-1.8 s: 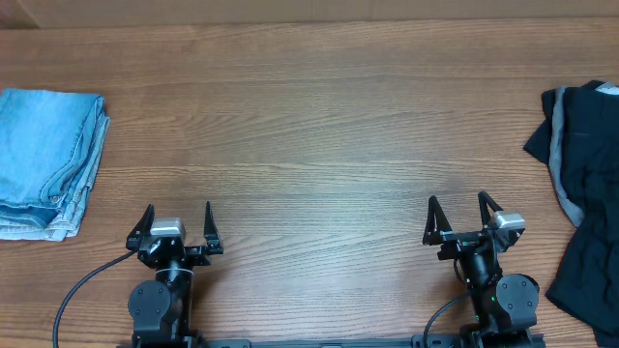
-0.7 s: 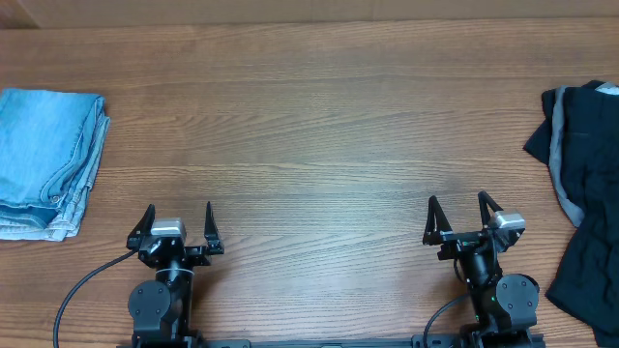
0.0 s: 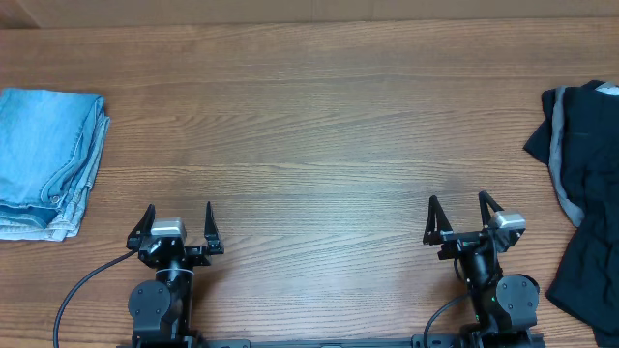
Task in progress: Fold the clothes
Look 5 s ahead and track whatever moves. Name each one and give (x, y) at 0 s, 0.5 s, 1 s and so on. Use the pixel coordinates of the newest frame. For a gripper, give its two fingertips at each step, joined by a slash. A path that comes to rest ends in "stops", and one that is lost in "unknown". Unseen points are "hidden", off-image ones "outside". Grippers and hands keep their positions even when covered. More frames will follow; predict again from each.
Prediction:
black shorts: (596, 198) (596, 198) (596, 198) (596, 198) (596, 198) (596, 198) (605, 192) (528, 168) (425, 158) (382, 164) (378, 166)
robot's right gripper: (434, 199)/(481, 194) (481, 160)/(539, 161) outside outside outside (608, 106)/(615, 129) outside (481, 42)/(481, 42) (290, 115)/(290, 115) (238, 147)/(248, 144) (327, 82)/(368, 82)

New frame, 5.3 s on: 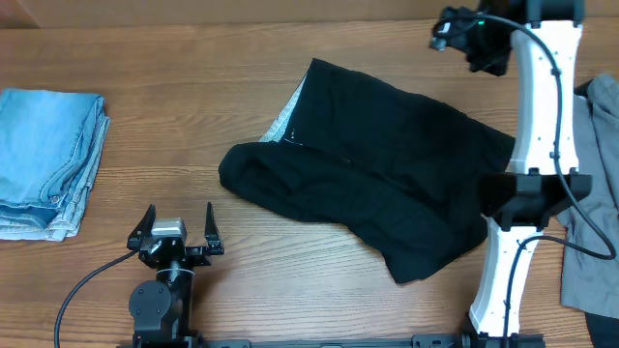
robot's left gripper: (153, 209)/(206, 204) (153, 209)/(206, 204) (153, 209)/(206, 204) (153, 209)/(206, 204) (148, 206)/(202, 201) (133, 90)/(200, 101) (251, 41)/(289, 53) (298, 63)/(326, 77) (278, 65)/(306, 69) (285, 81)/(308, 84) (295, 59)/(295, 59)
robot's right gripper: (436, 48)/(476, 65) (465, 129)/(505, 149) (459, 125)/(484, 137) (443, 61)/(477, 70) (446, 67)/(491, 78) stops

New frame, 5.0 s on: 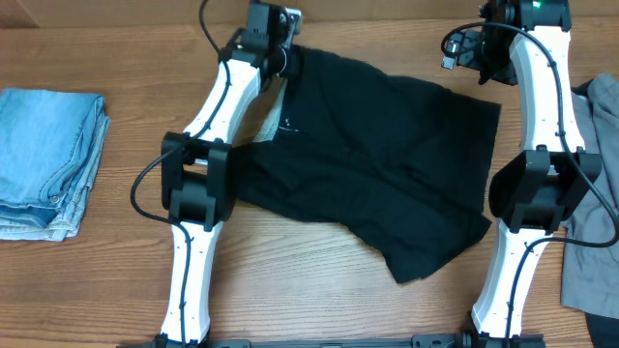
black shorts: (371, 159) (336, 130) (329, 124) (329, 124) (329, 124) (328, 124) (333, 123) (334, 123) (336, 124) (341, 131) (348, 141)
robot's left gripper: (295, 59)/(295, 59) (203, 45)/(237, 42) (166, 76)/(215, 62) (136, 109)/(184, 94) (182, 133)/(221, 124) (189, 120)/(228, 115) (189, 119)/(228, 114) (195, 138)/(227, 133) (210, 135)/(245, 131) stops
robot's right gripper: (446, 66)/(491, 76) (446, 66)/(491, 76) (443, 75)/(487, 87) (484, 104)/(493, 108) (421, 181)/(446, 193) (425, 185)/(426, 185) (457, 147)/(457, 147) (437, 166)/(472, 176) (412, 210)/(431, 224) (452, 203)/(453, 203) (444, 207)/(489, 222)

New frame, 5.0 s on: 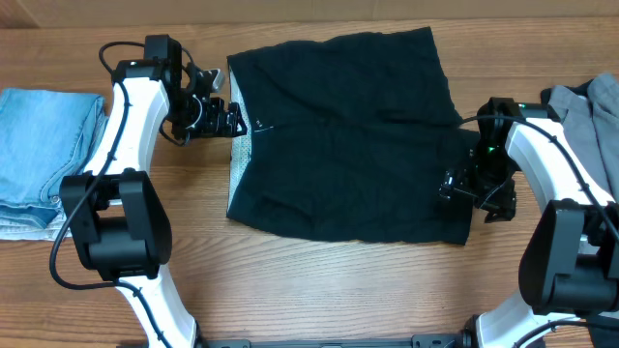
black shorts: (348, 141) (348, 141) (348, 141) (344, 141) (333, 139) (325, 138) stops
robot's left gripper: (208, 135)/(244, 131) (242, 108)/(245, 108) (246, 121)/(265, 114) (260, 117)/(260, 117) (240, 118)/(240, 118) (194, 128)/(220, 122) (256, 95)/(260, 94) (254, 116)/(257, 116) (248, 117)/(251, 117) (237, 117)/(241, 117) (239, 101)/(247, 101)
robot's right gripper: (444, 208)/(485, 222) (459, 115)/(463, 116) (453, 117)/(456, 117) (451, 117)/(458, 118) (452, 119)/(459, 120) (452, 120)/(459, 121) (425, 100)/(425, 100) (372, 85)/(372, 85) (394, 98)/(394, 98) (438, 68)/(438, 68) (402, 106)/(402, 106)

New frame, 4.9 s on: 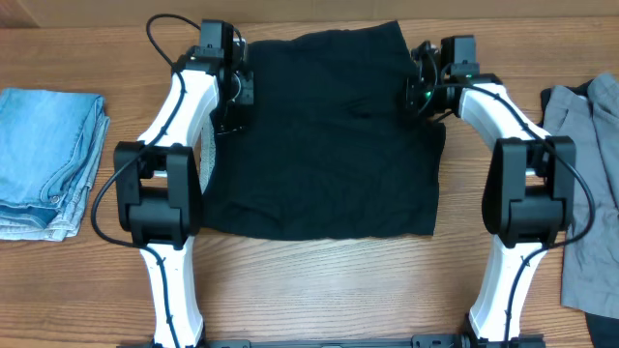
robot's left gripper: (237, 94)/(245, 94) (237, 106)/(243, 106) (230, 71)/(240, 69) (247, 73)/(247, 73) (251, 96)/(251, 96) (233, 58)/(251, 57) (157, 82)/(211, 71) (161, 185)/(216, 169) (176, 221)/(220, 202) (183, 226)/(224, 205) (200, 236)/(216, 224)
robot's right gripper: (399, 99)/(399, 99) (441, 105)/(441, 105) (423, 48)/(423, 48) (382, 54)/(382, 54) (399, 60)/(399, 60) (438, 44)/(468, 49) (468, 87)/(512, 110) (452, 177)/(495, 204) (420, 219)/(453, 245) (409, 218)/(437, 242) (417, 224)/(427, 232)

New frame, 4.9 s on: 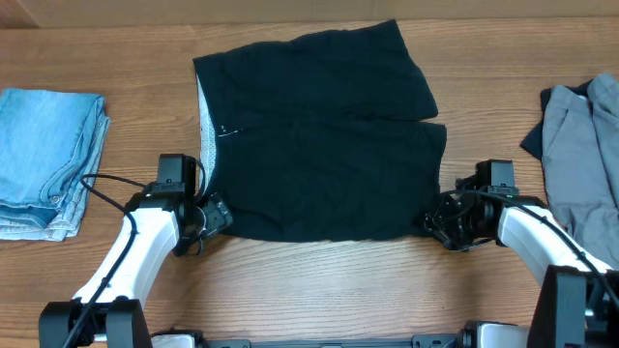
black shorts: (321, 137) (321, 137) (320, 148) (315, 154) (310, 147) stops
robot's left gripper: (193, 240)/(222, 220) (207, 229)/(207, 229) (211, 237)/(211, 237) (198, 219)/(198, 219) (201, 193)/(201, 193) (197, 192)/(197, 192) (182, 187)/(215, 169) (219, 162)/(219, 162) (257, 176)/(257, 176) (264, 173)/(264, 173) (267, 161)/(267, 161)
robot's right gripper: (416, 223)/(427, 233) (422, 226)/(422, 226) (443, 216)/(443, 216) (454, 192)/(454, 192) (438, 166)/(438, 166) (424, 161)/(424, 161) (400, 138)/(434, 151) (440, 149)/(443, 151) (437, 185)/(437, 185) (408, 147)/(408, 147) (421, 130)/(422, 130)

